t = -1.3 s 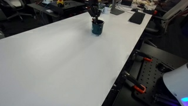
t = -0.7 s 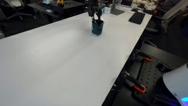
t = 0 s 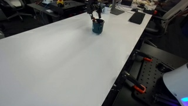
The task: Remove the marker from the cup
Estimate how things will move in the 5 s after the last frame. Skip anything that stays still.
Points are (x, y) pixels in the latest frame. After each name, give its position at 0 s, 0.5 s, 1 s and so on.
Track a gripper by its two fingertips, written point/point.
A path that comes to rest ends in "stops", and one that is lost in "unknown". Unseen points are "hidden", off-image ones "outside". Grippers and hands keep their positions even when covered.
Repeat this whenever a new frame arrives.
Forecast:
brown and white marker: (97, 24) (97, 24) (97, 24) (97, 24) (98, 24) (98, 23) (98, 22) (97, 12) (101, 11) (105, 20) (105, 27)
gripper: (100, 19)/(93, 19) (100, 17)/(93, 18) (100, 17)/(94, 18) (100, 18)/(94, 19) (98, 19)/(95, 19) (97, 19)/(96, 19) (97, 18)/(96, 18) (97, 7)/(96, 7) (101, 5)/(100, 5) (107, 15)/(106, 15) (107, 22)/(105, 22)

